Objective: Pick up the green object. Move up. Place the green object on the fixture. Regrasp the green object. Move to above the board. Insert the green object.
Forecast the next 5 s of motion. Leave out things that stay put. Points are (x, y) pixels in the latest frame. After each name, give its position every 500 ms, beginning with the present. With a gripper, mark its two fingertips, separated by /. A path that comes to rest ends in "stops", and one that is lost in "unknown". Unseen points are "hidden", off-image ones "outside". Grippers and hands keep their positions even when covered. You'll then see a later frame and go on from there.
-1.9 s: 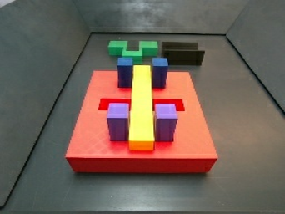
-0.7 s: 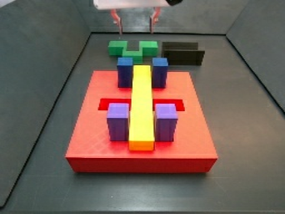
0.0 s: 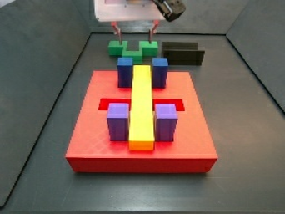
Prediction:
green arch-shaped block: (133, 51) (133, 51) (133, 51) (133, 51) (132, 51) (132, 51) (132, 52) (133, 51) (132, 45) (132, 39) (138, 24)
gripper: (149, 42)/(122, 43) (146, 48)/(120, 49) (145, 53)/(118, 53) (143, 58)/(117, 58) (136, 59)/(124, 59) (138, 61)/(126, 61) (138, 60)/(126, 61) (138, 60)/(127, 60) (137, 46)/(125, 46) (137, 48)/(124, 48) (144, 31)/(131, 30)

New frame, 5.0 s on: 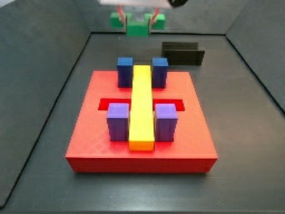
green arch-shaped block: (138, 24) (138, 11) (138, 10) (145, 20) (153, 25) (162, 25) (172, 24) (182, 27) (189, 29) (195, 37) (198, 40)
gripper: (144, 31)/(131, 30) (145, 14)/(132, 14) (145, 10)/(131, 10) (152, 18)/(139, 18) (160, 19)/(147, 20) (167, 22)/(154, 24) (180, 17)/(165, 18) (191, 20)/(177, 22) (200, 23)/(185, 24) (205, 32)/(192, 33) (211, 38)/(197, 39)

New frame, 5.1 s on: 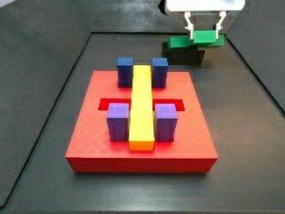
green arch-shaped block: (199, 40) (194, 39) (192, 40) (189, 43) (186, 45) stops
gripper: (210, 38)/(197, 39) (205, 36)/(192, 36) (202, 36)/(189, 36) (198, 41)/(185, 41) (196, 43)/(183, 43) (206, 35)/(176, 35) (209, 17)/(179, 18) (212, 15)/(183, 17) (210, 21)/(183, 22) (204, 24)/(178, 23) (200, 27)/(174, 25)

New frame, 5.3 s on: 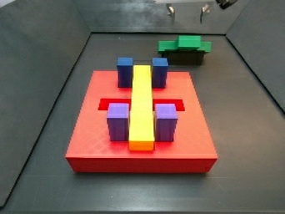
gripper: (201, 21)/(174, 22) (209, 10)/(180, 17) outside/(184, 6) (213, 8)/(179, 16) (205, 18)/(171, 24) (197, 26)/(163, 28) (200, 30)/(166, 31) (209, 28)/(175, 31) (208, 29)/(176, 28) (212, 36)/(180, 35) (212, 32)/(182, 32)

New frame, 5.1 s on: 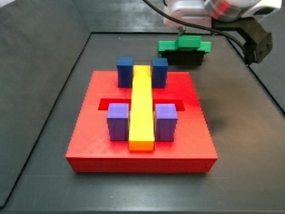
green arch-shaped block: (186, 46) (186, 46) (186, 46) (186, 46) (185, 46) (185, 45) (186, 45) (187, 44) (189, 39) hidden hidden
gripper: (211, 33)/(181, 33) (207, 39)/(178, 38) (203, 42)/(175, 42) (201, 44)/(174, 44) (199, 47)/(172, 46) (193, 47)/(181, 46) (195, 47)/(183, 46) (195, 46)/(182, 45) (204, 16)/(190, 16) outside outside

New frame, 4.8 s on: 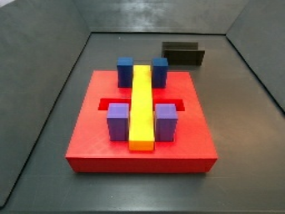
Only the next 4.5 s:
green arch-shaped block: hidden hidden hidden hidden (143, 0) (142, 9) (145, 28) (149, 43) (149, 57) (147, 66)
gripper: outside outside outside outside outside outside (155, 9)/(127, 10) (162, 28)/(135, 29) (161, 45)/(135, 46) (158, 54)/(134, 56)

